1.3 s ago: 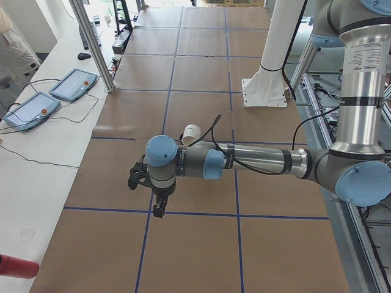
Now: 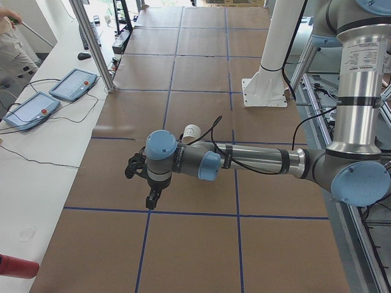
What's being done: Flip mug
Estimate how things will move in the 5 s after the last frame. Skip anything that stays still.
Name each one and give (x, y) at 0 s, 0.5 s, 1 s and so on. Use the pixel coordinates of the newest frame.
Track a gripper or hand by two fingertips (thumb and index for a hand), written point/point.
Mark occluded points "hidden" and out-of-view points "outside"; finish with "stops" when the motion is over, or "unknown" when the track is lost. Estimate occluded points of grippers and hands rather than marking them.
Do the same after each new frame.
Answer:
white mug with black handle: (191, 135) (191, 135) (191, 135) (191, 135) (191, 135) (191, 135) (191, 132) (188, 123) (179, 111) (178, 99) (185, 85)
black robot gripper: (149, 209)/(151, 207) (162, 191)/(164, 189) (177, 163)/(178, 160) (191, 136)/(192, 132) (190, 137)/(191, 132) (190, 136)/(191, 131) (190, 131)/(191, 128) (188, 122)/(188, 120) (179, 110)/(179, 107) (177, 97)/(177, 94) (184, 83)/(185, 80)
human hand on the left: (20, 21)/(18, 24) (25, 49)/(23, 53) (22, 42)/(20, 45) (20, 32)/(17, 35) outside outside outside outside (15, 57)/(13, 60) (22, 50)/(20, 55) (16, 50)/(14, 54)
human hand on the right: outside outside outside outside outside outside outside outside (25, 31)/(28, 31) (31, 31)/(34, 32) (33, 33)/(36, 35)

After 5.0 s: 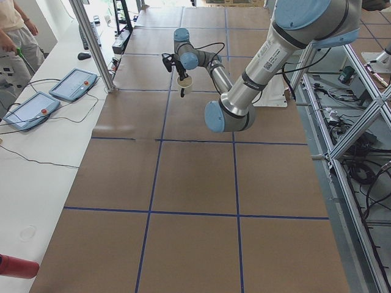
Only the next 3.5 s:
white mug with black handle: (185, 85) (196, 89) hidden hidden hidden (197, 88) stops
black robot gripper: (183, 82)/(184, 80) (194, 85)/(194, 83) (185, 98)/(186, 95) (175, 111)/(176, 109) (165, 124)/(166, 122) (157, 195)/(159, 194) (163, 216)/(164, 214) (170, 231)/(171, 228)
human hand on the left: (17, 49)/(15, 54) (9, 56)/(6, 59) outside outside outside (10, 54)/(8, 58) (15, 49)/(13, 53) (21, 43)/(19, 47)

